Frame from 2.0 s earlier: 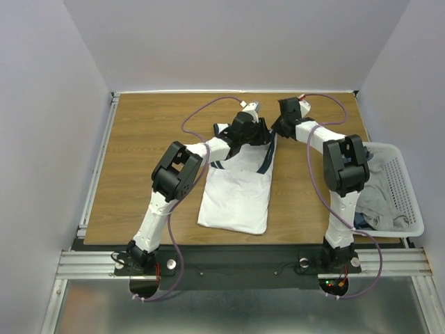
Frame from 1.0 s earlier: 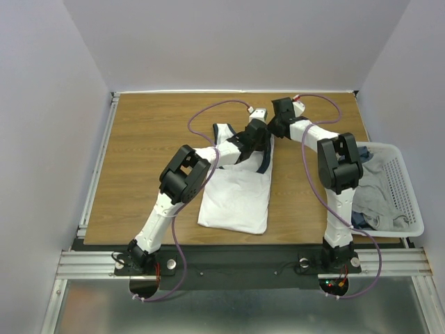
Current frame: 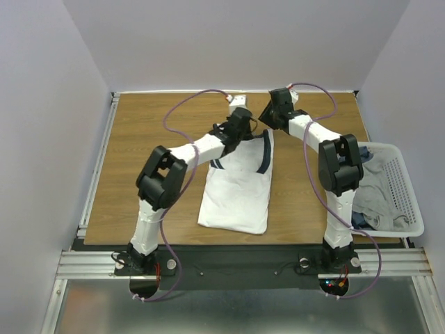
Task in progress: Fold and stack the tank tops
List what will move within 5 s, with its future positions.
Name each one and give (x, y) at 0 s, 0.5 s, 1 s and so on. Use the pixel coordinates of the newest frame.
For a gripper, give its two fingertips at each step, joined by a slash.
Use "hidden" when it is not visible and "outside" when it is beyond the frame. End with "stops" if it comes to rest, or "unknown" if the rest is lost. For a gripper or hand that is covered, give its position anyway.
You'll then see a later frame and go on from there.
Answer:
robot's left gripper: (244, 130)/(249, 129) (202, 127)/(204, 126) (213, 130)/(215, 128) (217, 126)/(219, 125) (217, 126)/(218, 125) (220, 129)/(222, 128) (222, 133)/(225, 132) (214, 132)/(216, 130) (217, 137)/(220, 135) (204, 142)/(211, 137) (187, 168)/(196, 162)
robot's right gripper: (259, 117)/(265, 121) (216, 126)/(223, 127) (216, 125)/(223, 125) (218, 120)/(222, 120) (218, 121)/(226, 122) (224, 123)/(224, 123) (227, 125)/(227, 125) (224, 126)/(224, 126) (232, 125)/(232, 125) (230, 123)/(232, 124) (241, 109)/(248, 114)

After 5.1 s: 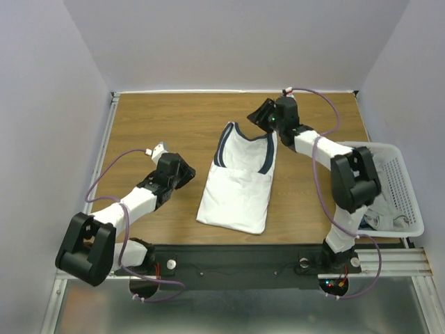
white tank top with navy trim and print: (238, 182) (238, 182) (238, 182) (238, 182) (238, 182) (239, 182) (240, 182) (243, 191) (245, 180) (247, 169) (248, 162)
robot's left gripper: (185, 177)/(194, 170) (191, 202)/(200, 196) (187, 218)/(198, 212) (190, 221)/(200, 215) (194, 220)/(203, 215) (198, 218)/(203, 215) (204, 219)/(204, 218) (210, 228)/(211, 228) (221, 197)/(222, 196) (223, 164)/(223, 163) (232, 135)/(233, 135)
robot's right gripper: (248, 116)/(255, 121) (260, 198)/(269, 201) (267, 230)/(277, 233) (265, 230)/(274, 234) (262, 231)/(271, 234) (257, 230)/(265, 233) (261, 230)/(261, 230) (261, 240)/(261, 240) (257, 215)/(257, 215) (262, 183)/(262, 183) (269, 162)/(269, 162)

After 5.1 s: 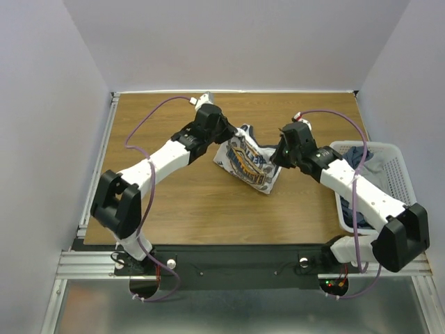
white tank top with navy trim and print: (248, 161) (254, 150) (252, 145) (253, 143) (254, 142) (227, 164) (220, 171) (220, 171) (221, 171) (221, 168) (220, 165)
robot's left gripper: (235, 130)/(235, 130) (250, 117)/(250, 117) (250, 118)/(253, 116) (233, 99)/(242, 92) (240, 128)/(247, 122) (229, 139)/(237, 132) (215, 139)/(224, 133) (212, 168)/(219, 161) (210, 173)/(218, 166) (209, 164)/(219, 157) (210, 153)/(216, 148)
robot's right gripper: (271, 158)/(271, 158) (283, 151)/(283, 151) (279, 144)/(280, 145) (281, 119)/(291, 125) (261, 137)/(272, 139) (234, 161)/(245, 165) (232, 151)/(245, 156) (245, 172)/(257, 172) (256, 180)/(260, 179) (262, 184)/(265, 184) (228, 141)/(233, 141)

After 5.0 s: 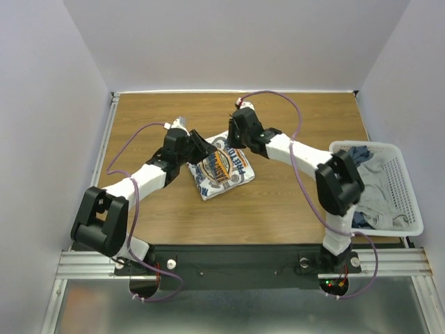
white tank top with navy trim and print: (220, 165) (217, 162) (213, 159) (213, 157) (218, 157) (218, 157) (212, 157) (179, 132) (149, 114) (135, 109) (131, 109)
robot's left gripper: (210, 153)/(216, 148) (211, 185)/(216, 181) (198, 173)/(203, 169) (196, 166)/(201, 162) (179, 149)/(192, 142) (187, 149)/(199, 146) (191, 146)/(191, 146) (158, 120)/(158, 120) (122, 110)/(122, 110) (106, 98)/(113, 97) (115, 94)/(131, 90)
robot's right gripper: (228, 141)/(232, 141) (233, 136)/(236, 136) (240, 145)/(250, 146) (234, 169)/(240, 168) (235, 170)/(244, 169) (232, 170)/(247, 168) (234, 151)/(253, 150) (244, 152)/(264, 151) (247, 155)/(267, 154) stops

